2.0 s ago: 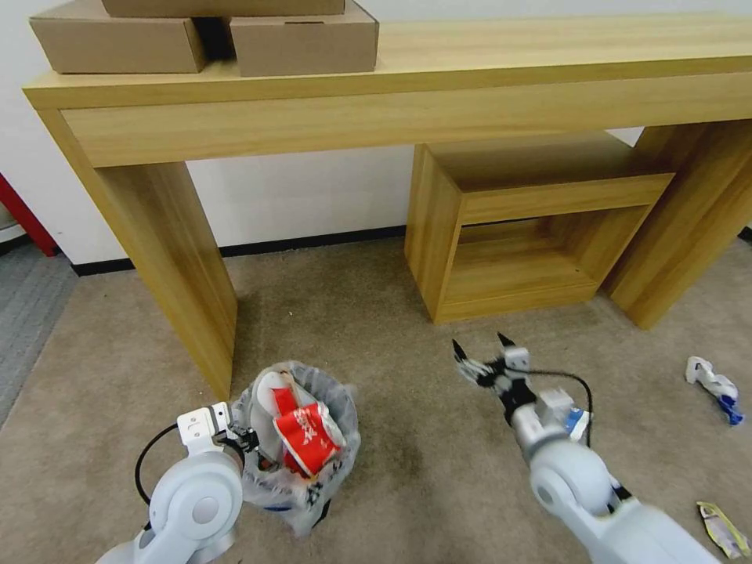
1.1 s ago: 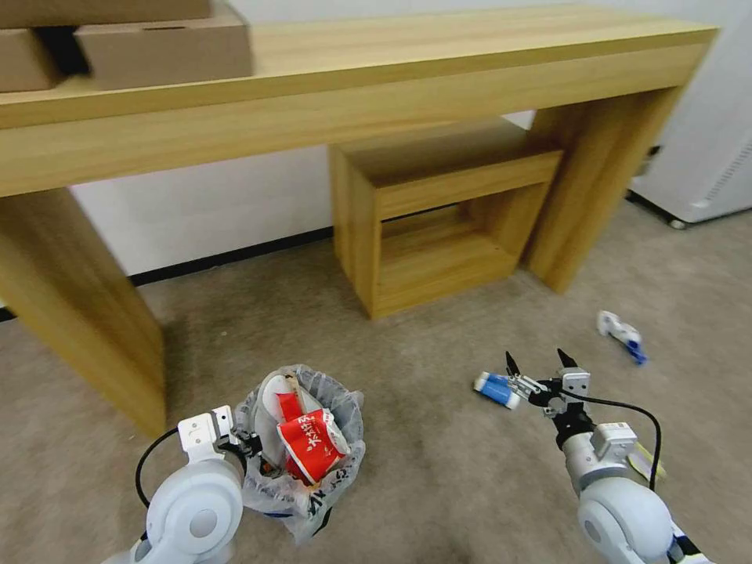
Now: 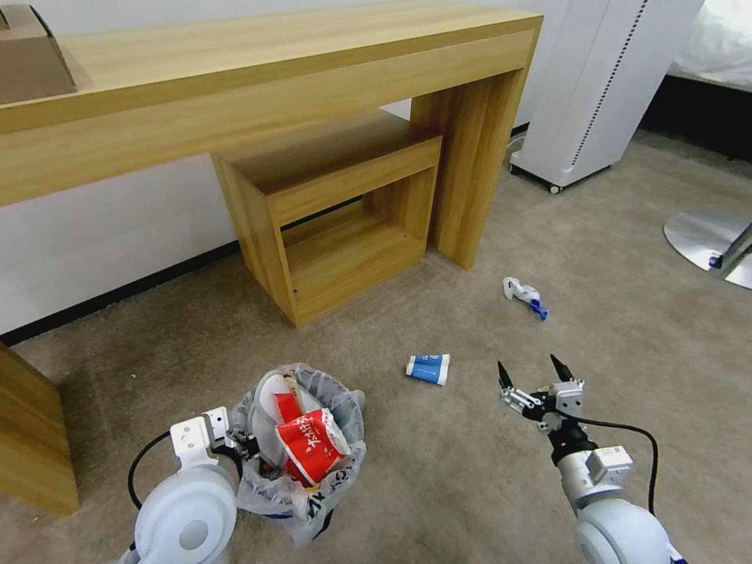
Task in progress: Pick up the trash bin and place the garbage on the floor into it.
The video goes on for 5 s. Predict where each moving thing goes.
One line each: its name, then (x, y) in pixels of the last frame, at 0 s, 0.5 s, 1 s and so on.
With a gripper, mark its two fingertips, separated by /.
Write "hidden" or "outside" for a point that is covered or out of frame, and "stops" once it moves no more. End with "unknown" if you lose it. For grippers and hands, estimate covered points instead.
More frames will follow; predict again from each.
trash bin with plastic liner: (298, 450) (297, 452) (296, 454) (293, 452) (292, 453) (289, 454) stops
blue paper cup: (428, 369) (428, 369) (428, 371) (429, 384) (431, 396) (432, 404) stops
yellow snack wrapper: (555, 407) (555, 407) (557, 409) (562, 422) (567, 435) (572, 444) hidden (573, 444) (573, 444) hidden hidden
robot's left gripper: (243, 436)/(243, 436) (242, 438)/(242, 438) (241, 440)/(241, 440) (238, 439)/(238, 439) (237, 439)/(238, 439) (233, 440)/(233, 440) (233, 443)/(233, 443) (232, 445)/(232, 445) stops
robot's right gripper: (553, 358)/(500, 364) (545, 359)/(493, 367) (537, 360)/(486, 368) (529, 361)/(480, 369) (518, 363)/(470, 371) (491, 352)/(448, 370) (475, 342)/(440, 366) (483, 340)/(458, 368) (464, 364)/(445, 394) (436, 375)/(417, 404) (440, 386)/(421, 415)

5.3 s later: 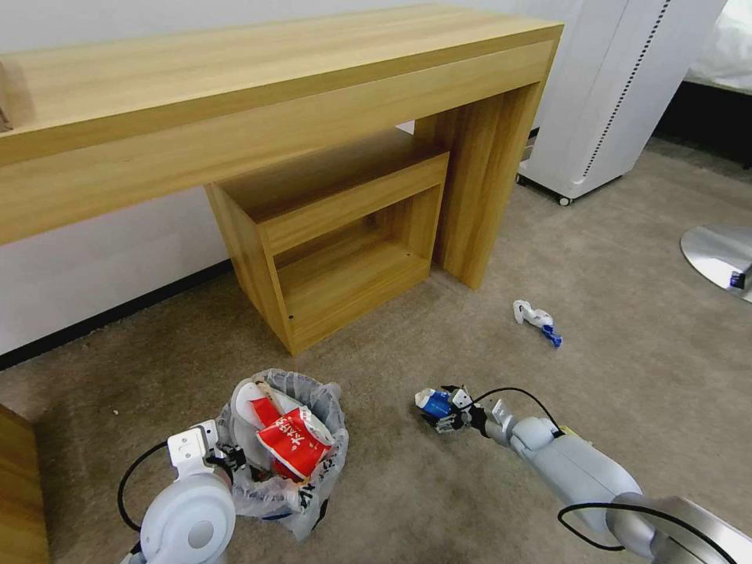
blue paper cup: (437, 404) (440, 392) (443, 380) (364, 369) (286, 358) (276, 390) (284, 403) (289, 425) (292, 455) (297, 454) (301, 461)
robot's left gripper: (227, 452)/(227, 452) (226, 451)/(226, 451) (224, 449)/(224, 449) (226, 440)/(227, 440) (228, 433)/(228, 433) (226, 427)/(227, 427) (228, 432)/(229, 432) (231, 433)/(231, 433) (230, 433)/(230, 433) (233, 430)/(233, 430) (238, 433)/(239, 433)
robot's right gripper: (442, 386)/(422, 414) (441, 387)/(429, 402) (440, 380)/(437, 383) (362, 314)/(361, 315) (284, 359)/(283, 361) (268, 397)/(267, 399) (279, 411)/(276, 415) (287, 387)/(268, 419) (290, 352)/(262, 398) (359, 285)/(325, 317) (471, 297)/(432, 315)

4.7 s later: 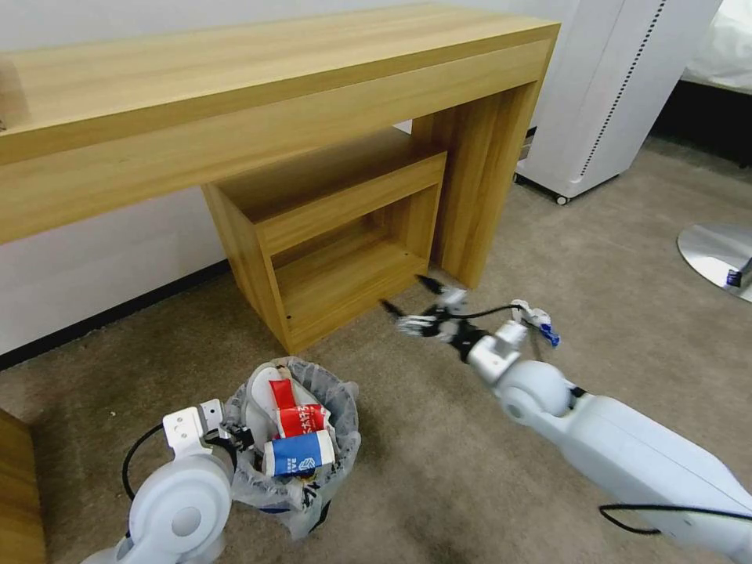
trash bin with plastic liner: (291, 444) (297, 454) (302, 458) (301, 457) (301, 456) (299, 456) (301, 455) (296, 461) stops
blue paper cup: (298, 454) (302, 465) (307, 471) (306, 470) (306, 469) (305, 470) (306, 467) (302, 473) stops
yellow snack wrapper: hidden hidden (538, 421) (502, 407) (466, 393) (463, 411) (473, 457) (474, 465) (474, 464) (474, 467) (477, 483)
robot's left gripper: (237, 429)/(237, 429) (241, 437)/(241, 436) (246, 440)/(246, 440) (246, 440)/(246, 440) (244, 438)/(245, 438) (244, 439)/(244, 439) (245, 441)/(245, 441) (241, 443)/(241, 443) stops
robot's right gripper: (418, 276)/(382, 300) (491, 315)/(450, 331) (518, 345)/(474, 359) (521, 343)/(477, 356) (520, 336)/(474, 348) (513, 341)/(468, 353) (510, 339)/(465, 352) (510, 342)/(466, 355) (507, 338)/(465, 358) (499, 342)/(458, 359) (498, 344)/(457, 361)

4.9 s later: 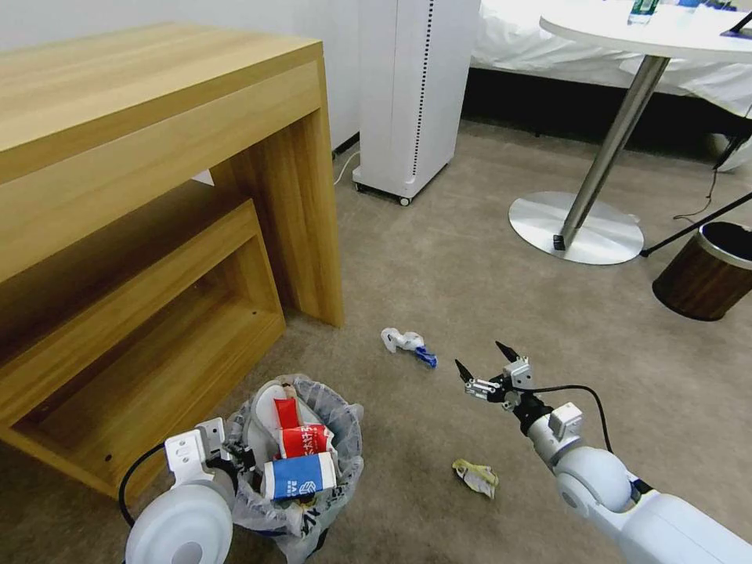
trash bin with plastic liner: (294, 464) (293, 465) (287, 468) (282, 469) stops
yellow snack wrapper: (476, 478) (479, 497) stops
robot's left gripper: (238, 447)/(238, 447) (237, 447)/(237, 447) (228, 453)/(228, 453) (222, 455)/(223, 454) (226, 457)/(226, 457) (224, 459)/(224, 459) (223, 461)/(223, 461) (222, 463)/(222, 463) stops
robot's right gripper: (498, 343)/(457, 360) (489, 354)/(450, 375) (501, 407)/(469, 437) (532, 419)/(520, 465) (520, 430)/(510, 474) (504, 448)/(492, 491) (493, 462)/(481, 505) (485, 470)/(473, 514) (485, 473)/(478, 497) (483, 485)/(483, 485) (483, 469)/(479, 480)

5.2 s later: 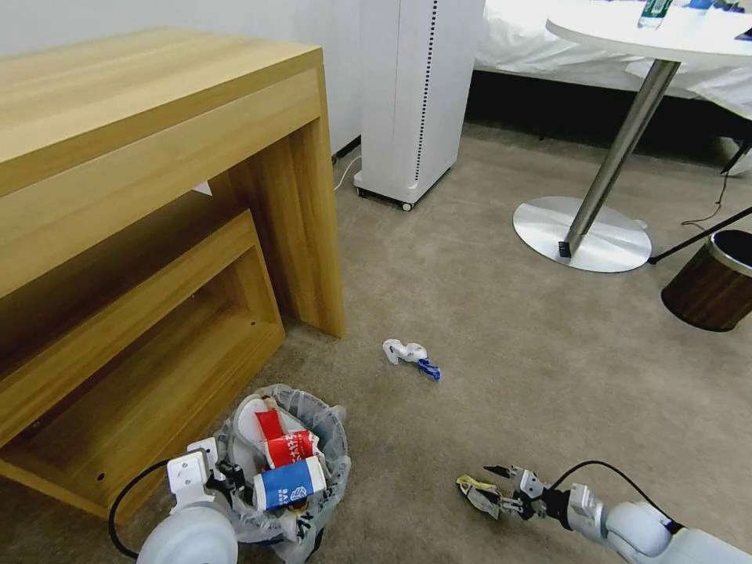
trash bin with plastic liner: (282, 474) (282, 474) (282, 474) (282, 474) (282, 474) (283, 473) (284, 466) (295, 461) (296, 458) (294, 462) (294, 466)
blue paper cup: (290, 483) (289, 483) (289, 483) (289, 483) (290, 483) (290, 485) (289, 482) (301, 476) (303, 472) (302, 477) (302, 482)
yellow snack wrapper: (479, 496) (481, 496) (481, 496) (480, 492) (476, 469) (450, 402) (401, 351) (335, 381) (304, 408) (297, 421) (298, 447)
robot's left gripper: (223, 467)/(224, 467) (223, 470)/(223, 470) (222, 472)/(222, 472) (222, 473)/(222, 473) (222, 473)/(222, 473) (222, 467)/(222, 466) (225, 452)/(226, 452) (237, 445)/(238, 445) (241, 442)/(241, 442) (240, 445)/(240, 445) (240, 449)/(240, 449)
robot's right gripper: (485, 468)/(478, 487) (492, 469)/(477, 510) (493, 475)/(477, 516) (484, 481)/(474, 505) (479, 482)/(478, 484) (446, 400)/(446, 400) (391, 355)/(391, 356) (333, 385)/(333, 385) (300, 410)/(300, 410) (287, 434)/(287, 434) (292, 424)/(284, 445)

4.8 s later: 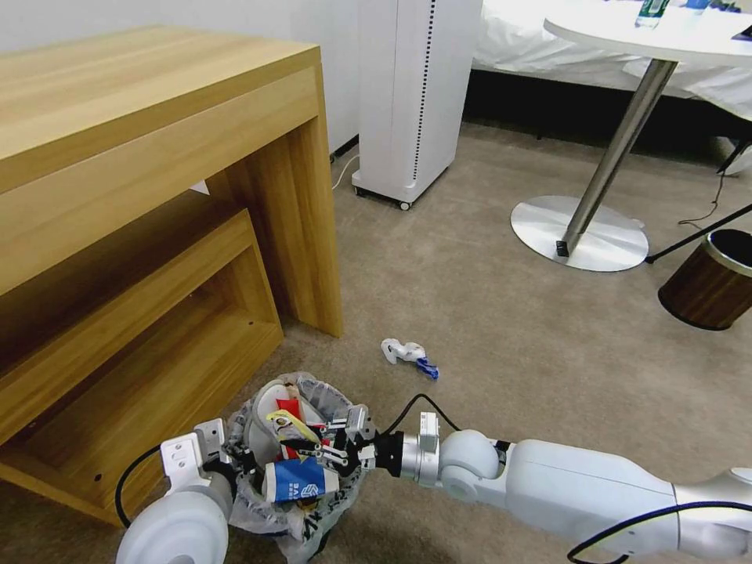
trash bin with plastic liner: (293, 464) (297, 468) (299, 468) (301, 468) (307, 468) (310, 470) (312, 473) (311, 475) stops
blue paper cup: (301, 479) (303, 485) (303, 484) (305, 486) (309, 487) (310, 491) (311, 496) (310, 499) (308, 499) stops
yellow snack wrapper: (293, 429) (305, 465) (309, 465) (312, 467) (317, 470) (321, 474) (322, 478) (321, 481) stops
robot's right gripper: (288, 433)/(285, 441) (296, 411)/(281, 447) (321, 348)/(297, 396) (428, 289)/(395, 323) (529, 315)/(485, 339) (559, 332)/(507, 348) (537, 350)/(488, 369) (524, 350)/(477, 370) (518, 354)/(472, 375) (513, 356)/(469, 378) (506, 357)/(463, 379)

